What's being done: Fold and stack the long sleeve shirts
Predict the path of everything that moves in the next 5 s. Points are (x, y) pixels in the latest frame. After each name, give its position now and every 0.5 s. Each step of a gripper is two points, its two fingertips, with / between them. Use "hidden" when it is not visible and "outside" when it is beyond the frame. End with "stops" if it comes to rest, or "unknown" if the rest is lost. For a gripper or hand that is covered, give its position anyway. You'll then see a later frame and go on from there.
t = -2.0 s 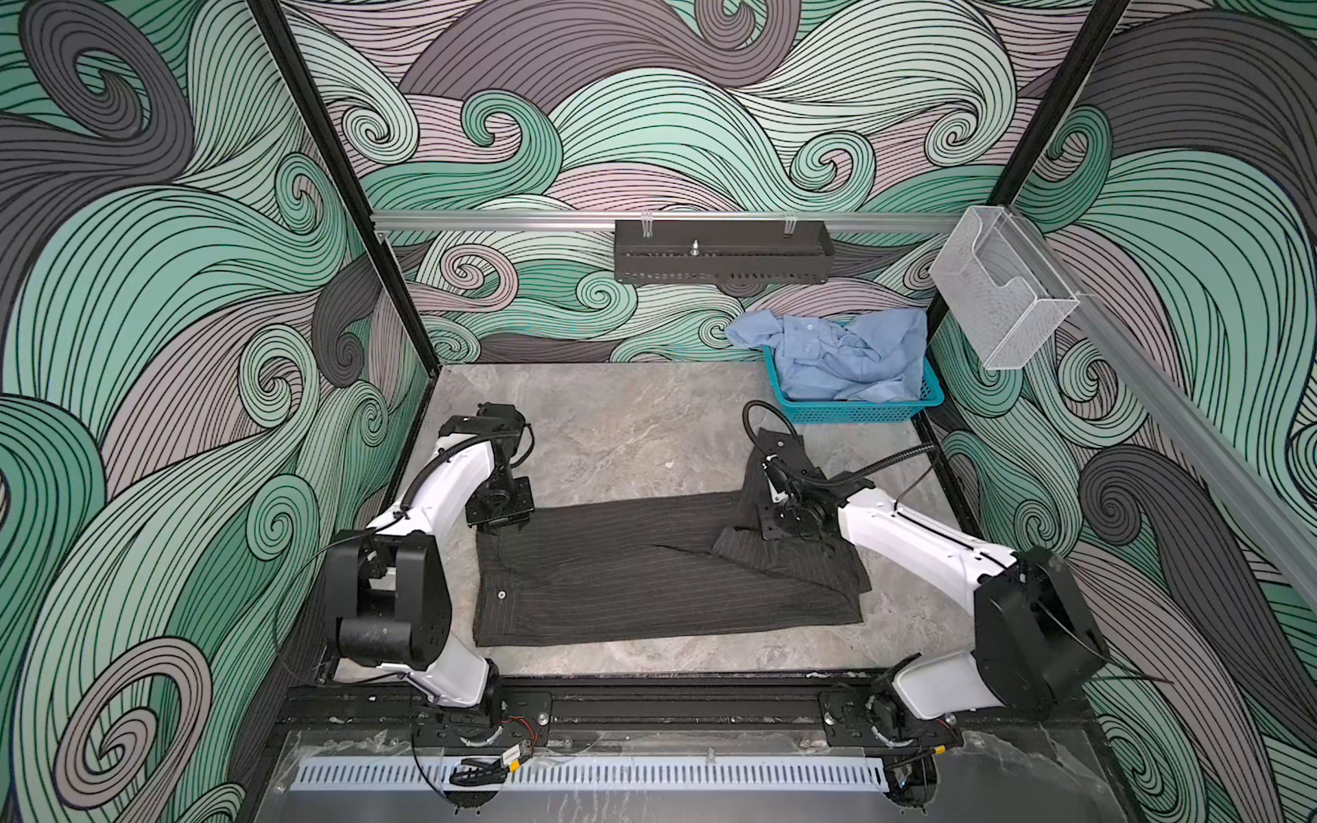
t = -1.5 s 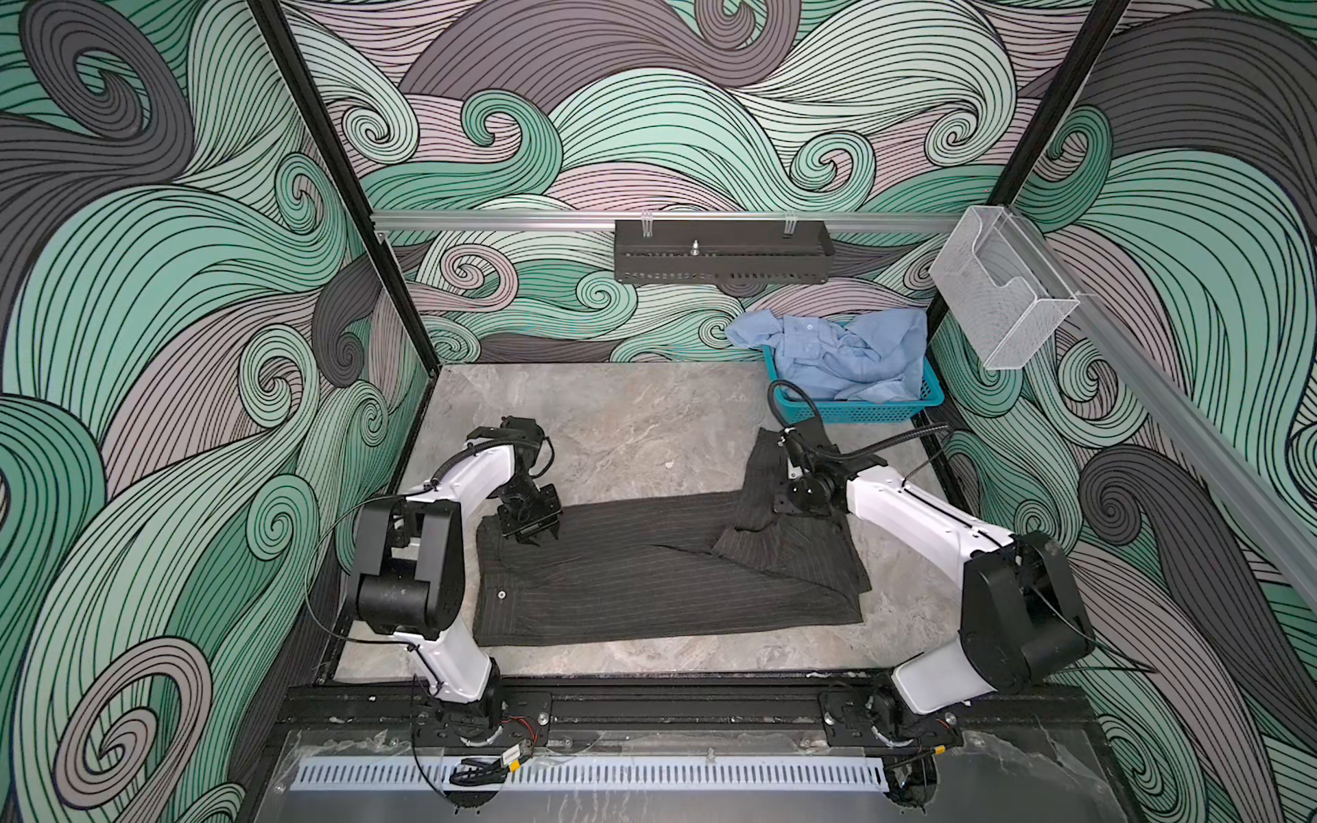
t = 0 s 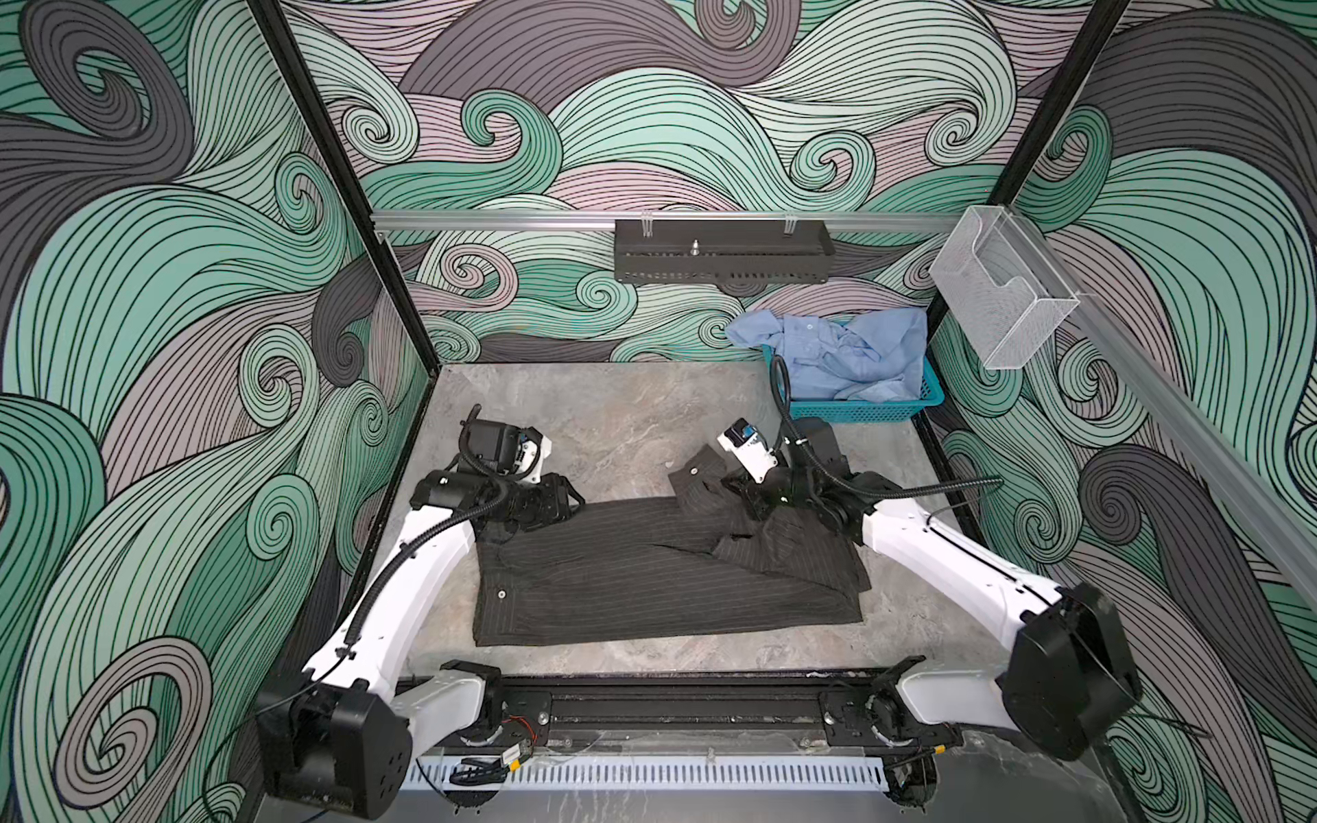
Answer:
robot's left gripper: (565, 511)/(586, 504) (619, 530)/(643, 534) (668, 542)/(685, 571) (697, 576)/(705, 627) (717, 587)/(721, 638) (719, 602)/(720, 617) (682, 584)/(682, 585) (633, 593)/(633, 594) (604, 547)/(605, 549) (569, 507)/(570, 508) (535, 504)/(537, 504)
robot's right gripper: (723, 482)/(723, 482) (717, 551)/(717, 550) (735, 604)/(735, 602) (742, 630)/(742, 629) (743, 625)/(742, 624) (742, 621)/(741, 619) (731, 571)/(738, 528) (765, 488)/(778, 485) (783, 504)/(794, 504) stops

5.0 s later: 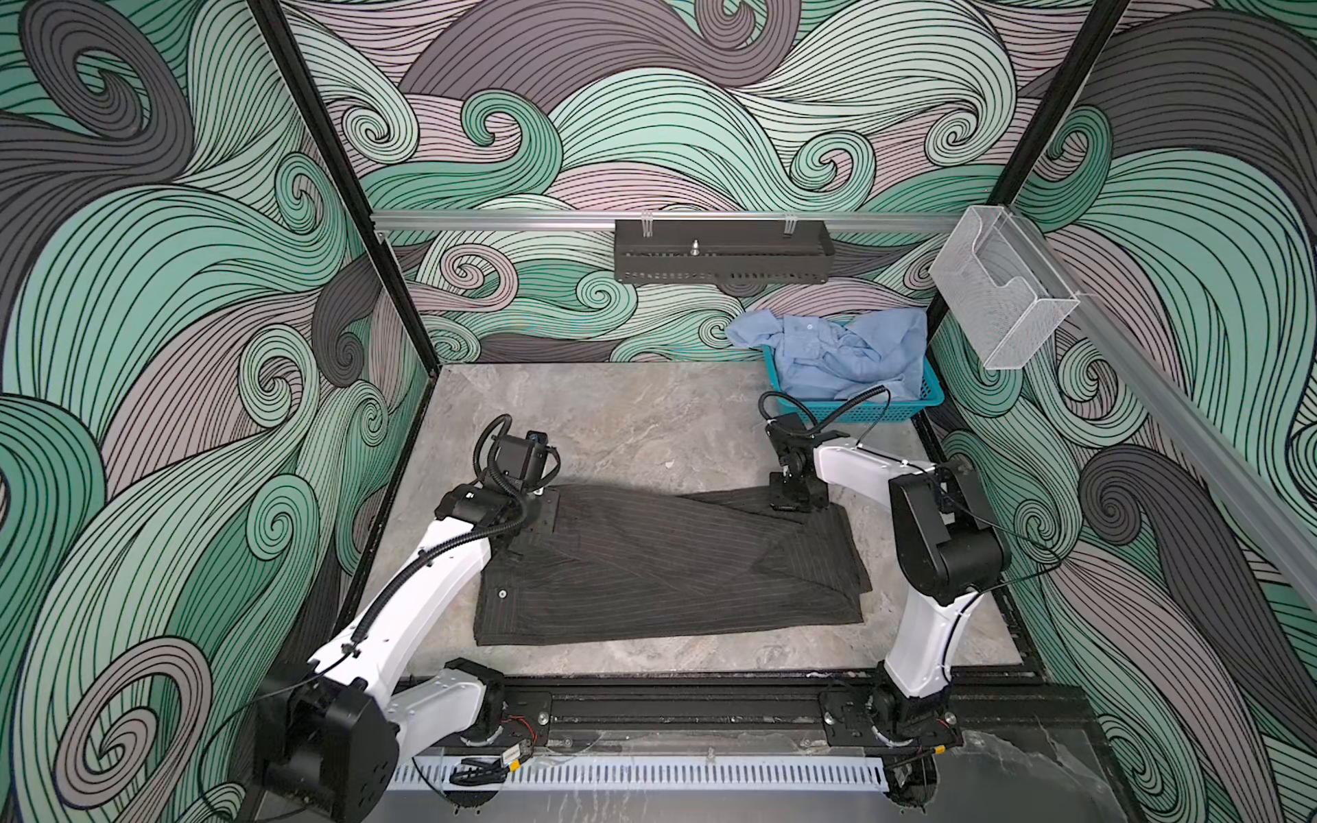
dark pinstriped long sleeve shirt: (669, 564) (669, 564) (671, 566) (671, 566) (671, 566) (671, 566) (637, 543) (625, 525) (620, 526) (618, 530) (631, 529)
robot's left gripper: (535, 504)/(537, 504) (520, 513)/(521, 513) (509, 528)/(510, 528) (506, 529)/(509, 529) (524, 483)/(553, 484) (550, 565)/(572, 558) (544, 585)/(563, 572) (579, 587)/(593, 572) (566, 568)/(587, 549) (558, 565)/(581, 551) (593, 594)/(614, 581)
robot's right gripper: (792, 507)/(795, 507) (793, 509)/(800, 509) (797, 510)/(798, 510) (796, 510)/(797, 510) (790, 469)/(811, 474) (792, 579)/(813, 588) (741, 512)/(761, 515) (694, 444)/(710, 443) (708, 421)/(738, 417) (711, 515)/(743, 519) (680, 464)/(707, 465)

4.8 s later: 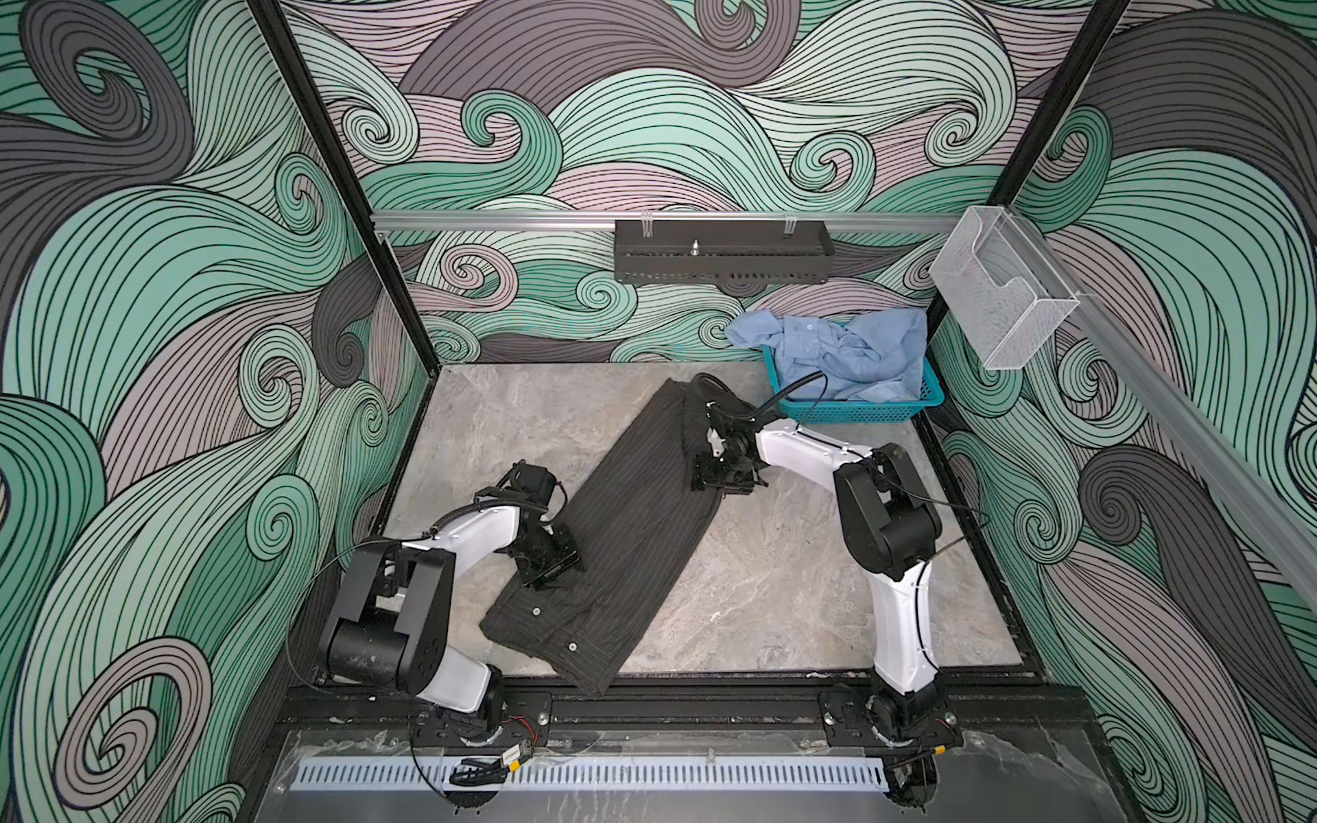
dark pinstriped long sleeve shirt: (619, 533) (649, 523) (661, 518) (661, 518) (661, 518) (661, 518) (661, 521) (662, 512) (665, 493) (667, 479) (667, 471)
robot's left gripper: (563, 585)/(584, 571) (639, 592)/(657, 577) (605, 547)/(631, 533) (565, 637)/(593, 618) (598, 653)/(624, 633) (618, 647)/(641, 626) (633, 636)/(638, 632) (624, 673)/(625, 672) (631, 586)/(632, 586) (630, 508)/(631, 508) (639, 485)/(640, 484)
robot's right gripper: (694, 487)/(723, 490) (668, 441)/(693, 439) (703, 429)/(735, 429) (739, 600)/(772, 602) (732, 626)/(765, 634) (706, 623)/(734, 633) (705, 636)/(712, 638) (700, 679)/(702, 679) (700, 594)/(701, 594) (697, 512)/(698, 512) (695, 487)/(696, 487)

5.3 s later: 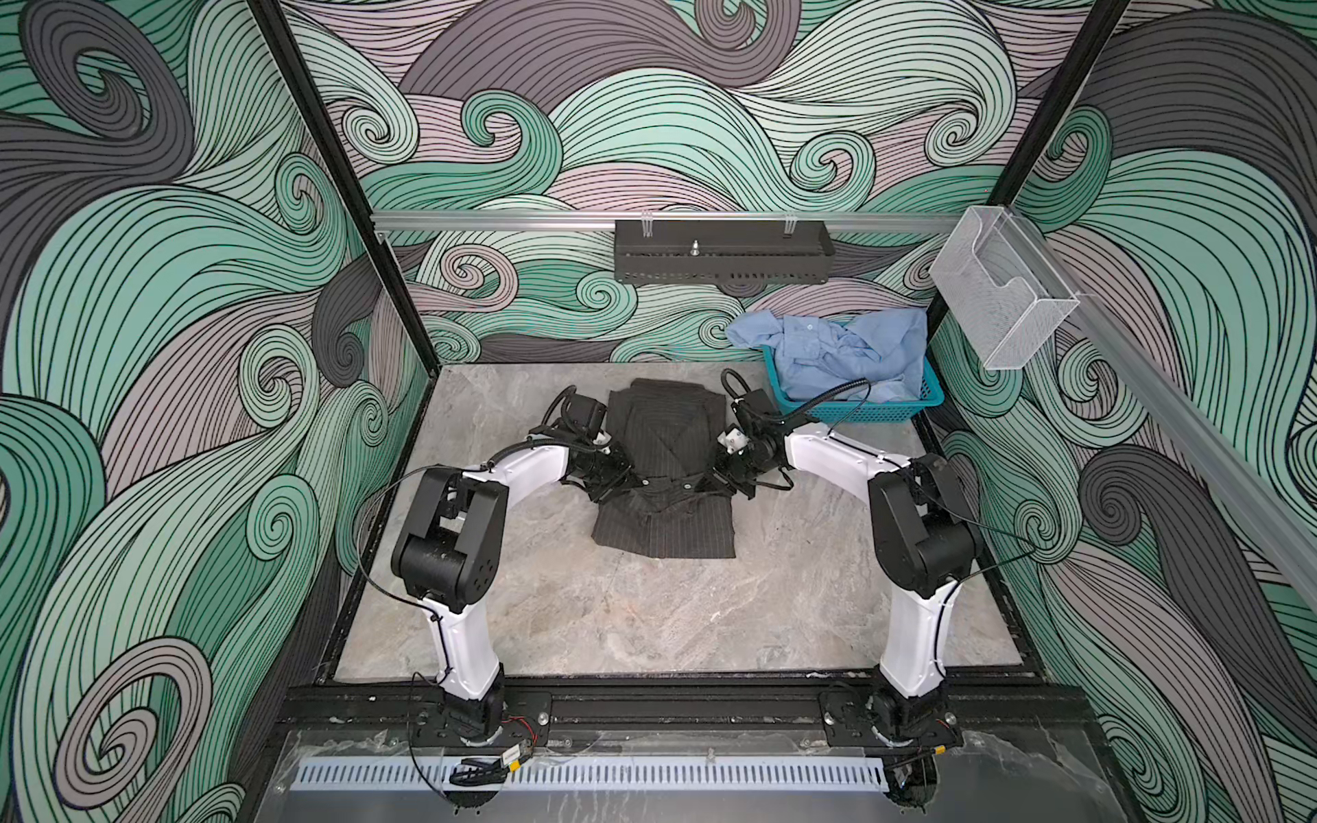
dark pinstriped long sleeve shirt: (667, 471) (667, 471) (667, 471) (667, 472) (667, 475) (666, 476) (662, 488) (658, 516) (668, 528) stops
robot's left gripper: (641, 486)/(642, 485) (624, 468)/(645, 447) (609, 471)/(631, 451) (604, 546)/(624, 529) (597, 553)/(619, 536) (658, 534)/(676, 522) (638, 547)/(657, 537) (580, 530)/(607, 518) (577, 566)/(604, 552) (570, 562)/(600, 548) (538, 530)/(567, 512)
robot's right gripper: (698, 489)/(699, 490) (687, 465)/(709, 481) (702, 458)/(730, 473) (707, 507)/(723, 514) (712, 516)/(729, 521) (696, 424)/(712, 423) (704, 471)/(721, 470) (681, 560)/(701, 558) (713, 506)/(736, 507) (739, 556)/(762, 557) (683, 487)/(687, 487)

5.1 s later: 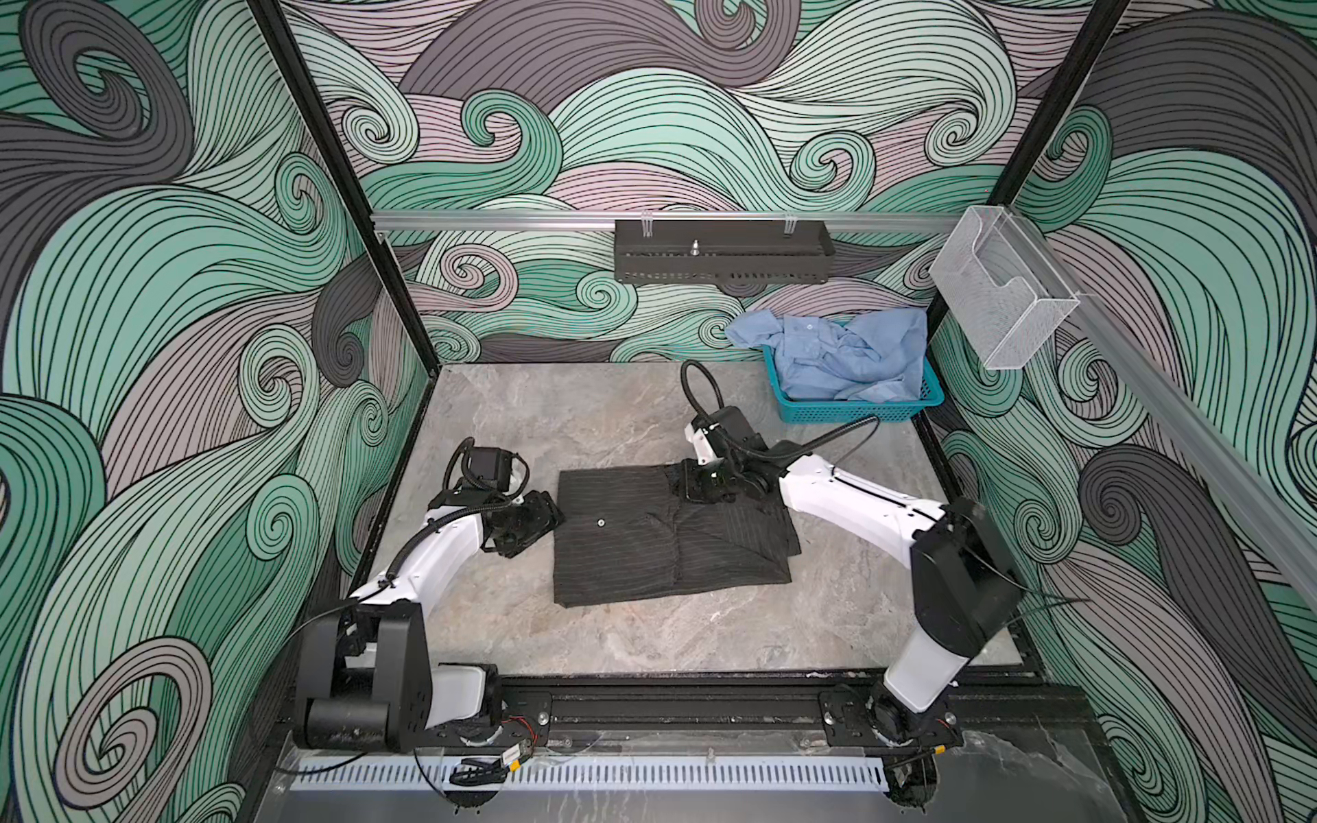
robot's left gripper: (538, 537)/(566, 518) (542, 540)/(567, 520) (562, 536)/(578, 522) (580, 539)/(585, 535) (599, 521)/(600, 520) (652, 527)/(654, 526) (650, 527)/(652, 526) (622, 525)/(623, 524) (621, 532)/(622, 531) (628, 521)/(629, 521) (659, 494)/(661, 494)
robot's right gripper: (674, 489)/(676, 490) (672, 531)/(674, 531) (674, 529)/(675, 530) (673, 530)/(674, 530) (658, 535)/(658, 535) (648, 537)/(648, 538) (686, 511)/(703, 517) (749, 504)/(768, 511) (730, 512)/(743, 518) (723, 523)/(726, 524) (729, 526)/(732, 526)

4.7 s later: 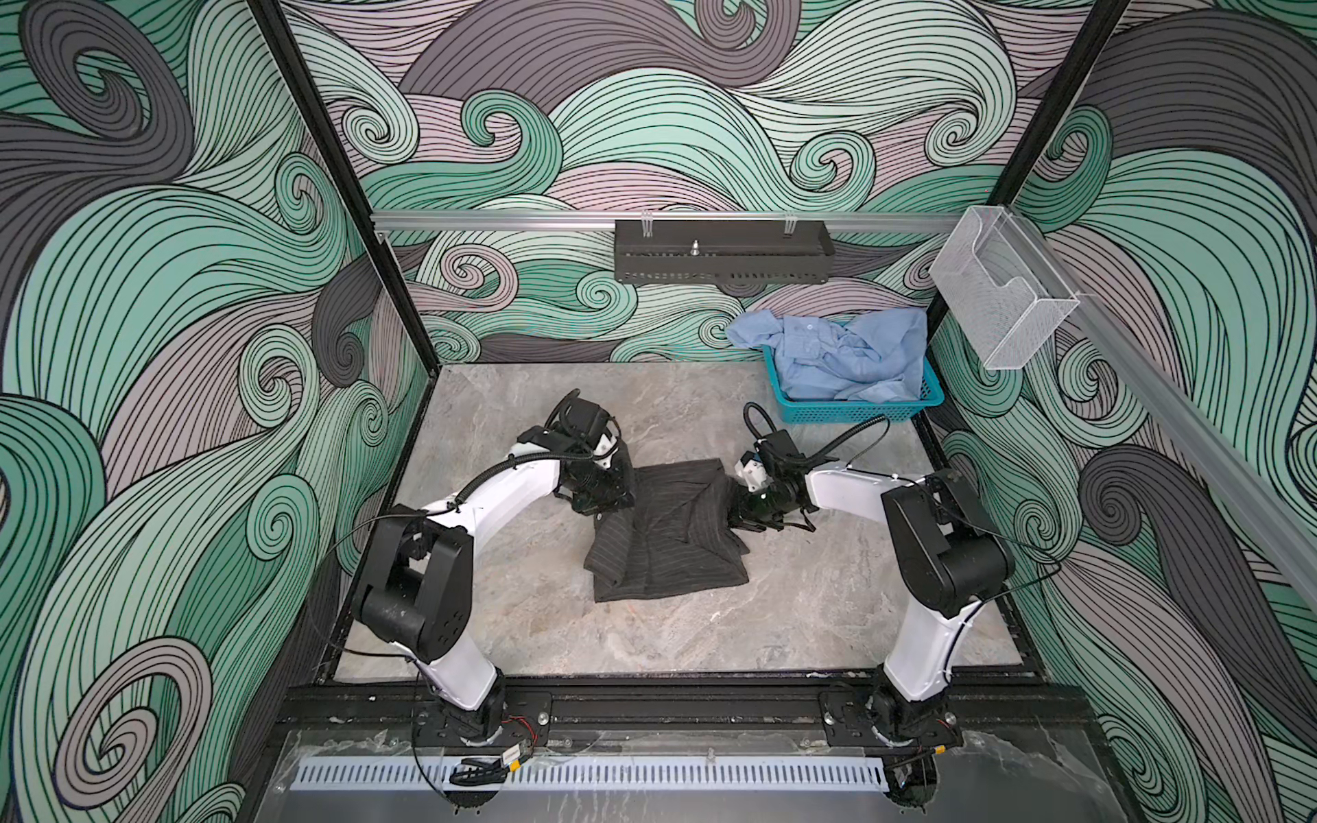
dark pinstriped long sleeve shirt: (667, 533) (685, 531) stops
robot's left gripper: (631, 506)/(633, 505) (682, 500)/(684, 500) (696, 520)/(697, 520) (705, 516)/(707, 515) (715, 516)/(717, 516) (704, 518)/(721, 515) (706, 455)/(733, 450) (649, 513)/(671, 505) (655, 509)/(678, 500) (641, 515)/(668, 507) (672, 553)/(687, 545)
robot's right gripper: (726, 524)/(729, 525) (730, 526)/(733, 527) (740, 531)/(749, 534) (757, 532)/(764, 535) (754, 537)/(760, 539) (754, 536)/(762, 538) (746, 501)/(756, 503) (710, 523)/(725, 523) (715, 504)/(731, 505) (699, 545)/(710, 547) (707, 551)/(715, 553)

